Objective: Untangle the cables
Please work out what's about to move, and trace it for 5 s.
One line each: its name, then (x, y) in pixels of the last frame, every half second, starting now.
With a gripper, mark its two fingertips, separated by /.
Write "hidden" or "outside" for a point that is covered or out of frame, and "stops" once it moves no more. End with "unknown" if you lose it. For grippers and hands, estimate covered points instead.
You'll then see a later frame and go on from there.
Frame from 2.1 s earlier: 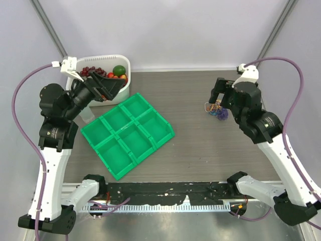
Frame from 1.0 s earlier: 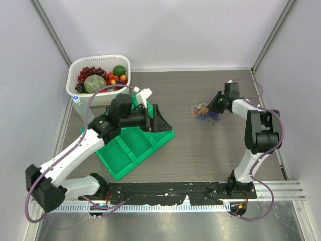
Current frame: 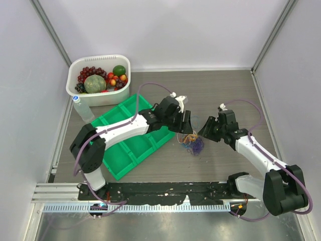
dark brown cable: (190, 139) (189, 139) (190, 138) (192, 135) (198, 132) (195, 134) (201, 128) (192, 156) (189, 163) (188, 162) (179, 146)
white cable: (187, 137) (187, 137) (188, 135) (192, 132) (198, 126) (199, 127) (205, 122) (205, 129) stops
yellow cable: (190, 137) (190, 138) (190, 137) (192, 136) (199, 135) (198, 135) (200, 135) (210, 137) stops
orange cable: (190, 139) (189, 139) (190, 138) (193, 137) (199, 136) (197, 136) (200, 135) (210, 135) stops
blue cable: (191, 133) (191, 133) (192, 133) (194, 135) (200, 138) (202, 136) (201, 132) (211, 134) stops
purple cable: (197, 146) (197, 147) (196, 148) (198, 147) (203, 146) (204, 145) (204, 146) (214, 147) stops
robot's left gripper: (183, 130)/(192, 132) (183, 129)/(193, 131) (190, 133)/(190, 133) (196, 123)/(196, 123) (198, 115)/(198, 115) (199, 117)/(199, 117) (210, 109)/(210, 109) (216, 82)/(216, 82) (184, 134)/(196, 137) (187, 161)/(198, 167) (187, 148)/(187, 148)
robot's right gripper: (199, 133)/(205, 136) (196, 138)/(201, 141) (195, 141)/(200, 143) (201, 142)/(202, 142) (208, 138)/(213, 141) (200, 126)/(207, 128) (196, 127)/(202, 130) (214, 128)/(222, 134) (210, 124)/(218, 128) (211, 127)/(220, 131) (209, 132)/(217, 136)

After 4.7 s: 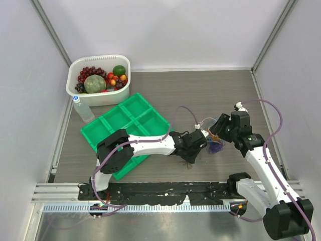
dark brown cable: (188, 162) (175, 139) (169, 132) (164, 127) (163, 128) (164, 125) (165, 122) (161, 118) (156, 126) stops
robot's left gripper: (192, 160)/(193, 161) (180, 129)/(180, 130) (160, 118)/(170, 120) (156, 123)/(166, 126) (161, 124)/(168, 126) (154, 131)/(160, 133) (160, 124)/(160, 124) (155, 123)/(155, 123) (147, 124)/(156, 125) (163, 121)/(176, 124) (185, 128)/(196, 129)
robot's right gripper: (211, 129)/(219, 133) (208, 132)/(216, 136) (209, 132)/(216, 136) (207, 132)/(215, 136) (205, 130)/(212, 134) (203, 131)/(210, 135) (204, 132)/(211, 135) (204, 131)/(211, 134) (205, 131)/(214, 135) (207, 133)/(215, 137) (201, 142)/(203, 143)

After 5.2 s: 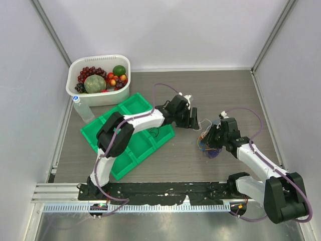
white cable: (204, 129) (204, 129) (204, 127) (200, 103) (190, 84) (171, 74) (133, 84) (101, 92) (121, 105) (138, 119) (137, 130)
yellow cable: (207, 142) (208, 142) (209, 140) (210, 137) (216, 135) stops
orange cable: (207, 139) (207, 139) (208, 138) (212, 134) (214, 134) (213, 134) (211, 135) stops
blue cable: (208, 140) (208, 140) (209, 139) (212, 139) (214, 140) stops
purple cable: (213, 152) (213, 152) (213, 151) (214, 150) (217, 148) stops
robot's left gripper: (188, 127)/(198, 128) (198, 125)/(203, 126) (198, 119)/(198, 119) (183, 68)/(183, 68) (165, 32)/(165, 32) (131, 14)/(131, 14) (62, 4)/(62, 4) (132, 25)/(132, 25) (150, 45)/(150, 45) (135, 54)/(135, 54) (110, 96)/(110, 96)
robot's right gripper: (202, 141)/(204, 142) (203, 141)/(206, 142) (206, 140)/(212, 143) (209, 137)/(215, 141) (213, 134)/(220, 139) stops

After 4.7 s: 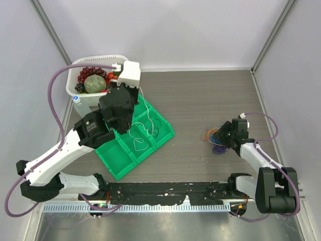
green compartment tray: (127, 136) (127, 136) (127, 136) (127, 136) (127, 136) (127, 136) (127, 136) (127, 136) (128, 136) (132, 133) (133, 132)
dark brown cable: (154, 128) (154, 128) (154, 128) (154, 128) (154, 128) (154, 128) (154, 128) (154, 128) (155, 127) (159, 125) (160, 124)
white cable: (141, 127) (133, 134) (133, 138) (132, 140) (132, 143) (133, 143) (134, 143) (135, 143) (137, 144) (141, 142) (143, 141)
robot's left gripper: (129, 80)/(129, 80) (94, 100)/(94, 100) (143, 107)/(143, 107) (129, 122)/(129, 122) (132, 133)/(132, 133) (123, 128)/(138, 124) (119, 141)/(131, 137) (120, 142)/(128, 140) (124, 142)/(124, 142) (130, 138)/(130, 138) (131, 136)/(131, 136)

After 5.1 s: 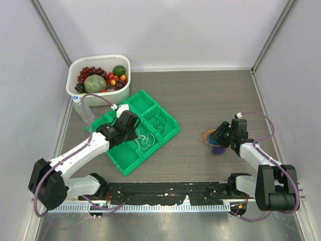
yellow cable: (214, 138) (208, 140) (202, 143) (201, 144) (202, 144) (202, 130) (186, 93) (169, 101) (150, 114) (133, 121) (121, 128)
orange cable: (209, 136) (202, 138) (196, 141) (196, 144) (196, 145) (200, 142) (207, 142) (211, 145) stops
blue cable: (214, 140) (207, 143) (202, 146) (202, 148) (202, 148) (205, 148) (212, 144) stops
purple cable: (218, 149) (215, 151) (212, 152) (212, 153) (212, 153) (212, 152) (215, 151) stops
robot's left gripper: (132, 135)/(132, 135) (132, 131)/(143, 129) (176, 129)/(185, 131) (194, 137)/(197, 137) (198, 143)/(200, 143) (200, 137)/(200, 137) (188, 85)/(188, 85) (158, 75)/(158, 75) (141, 100)/(141, 100) (117, 102)/(117, 102) (115, 115)/(115, 115)
robot's right gripper: (210, 135)/(216, 140) (209, 136)/(214, 140) (197, 143)/(199, 144) (196, 145)/(199, 146) (196, 145)/(199, 146) (200, 141)/(204, 143) (213, 139)/(217, 142) (212, 135)/(219, 140) (209, 135)/(217, 141) stops

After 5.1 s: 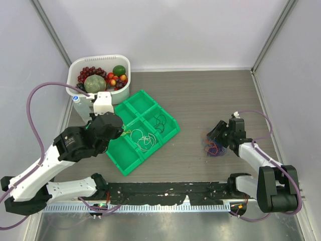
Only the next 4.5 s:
yellow cable: (119, 130) (111, 127) (112, 130) (126, 150) (125, 155) stops
orange cable: (211, 146) (211, 146) (211, 146) (211, 146) (211, 146) (209, 148) (206, 153) stops
blue cable: (214, 145) (214, 145) (214, 145) (214, 145) (214, 145) (211, 146) (205, 149) stops
purple cable: (216, 149) (216, 149) (216, 149) (216, 149) (216, 149) (214, 150) (211, 153) stops
robot's left gripper: (112, 119)/(112, 119) (95, 118)/(95, 118) (103, 121)/(103, 121) (116, 145)/(116, 145) (108, 146)/(122, 139) (135, 133)/(148, 130) (184, 141)/(192, 144) (188, 148)/(196, 151) (187, 147)/(193, 149) (191, 149)/(192, 149)
robot's right gripper: (208, 135)/(215, 140) (207, 135)/(215, 140) (207, 135)/(214, 140) (207, 135)/(214, 140) (206, 135)/(214, 140) (206, 138)/(210, 140) (198, 141)/(202, 143) (201, 141)/(206, 143) stops

